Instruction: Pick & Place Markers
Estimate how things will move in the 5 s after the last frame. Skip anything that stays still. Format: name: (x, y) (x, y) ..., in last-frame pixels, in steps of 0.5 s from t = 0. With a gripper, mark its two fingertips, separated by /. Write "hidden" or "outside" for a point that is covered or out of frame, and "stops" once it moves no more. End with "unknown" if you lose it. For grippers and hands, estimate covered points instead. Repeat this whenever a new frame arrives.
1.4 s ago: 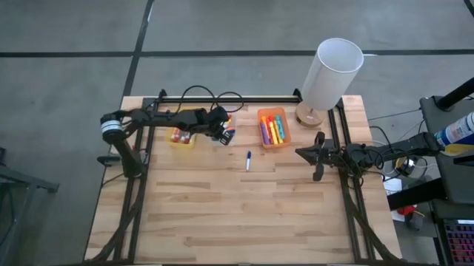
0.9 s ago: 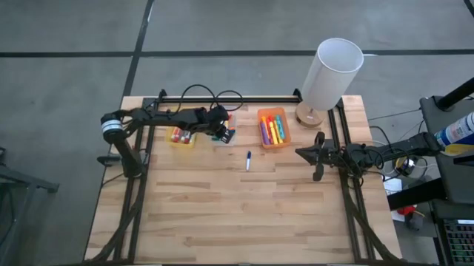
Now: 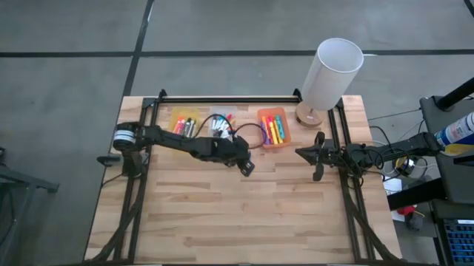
robot's left gripper: (246, 155)/(249, 159) (248, 158)/(252, 162) (245, 157)/(249, 161) (246, 158)/(250, 162) (246, 161)/(247, 163) (246, 160)/(246, 161) (234, 136)/(235, 136) (224, 123)/(226, 125) (220, 123)/(224, 127) (228, 143)/(228, 143) (215, 163)/(215, 163)

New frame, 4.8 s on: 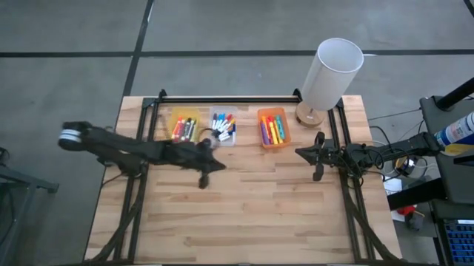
robot's left gripper: (228, 165)/(228, 165) (199, 159)/(199, 159) (190, 159)/(190, 159) (185, 160)/(185, 160) (188, 163)/(188, 163) stops

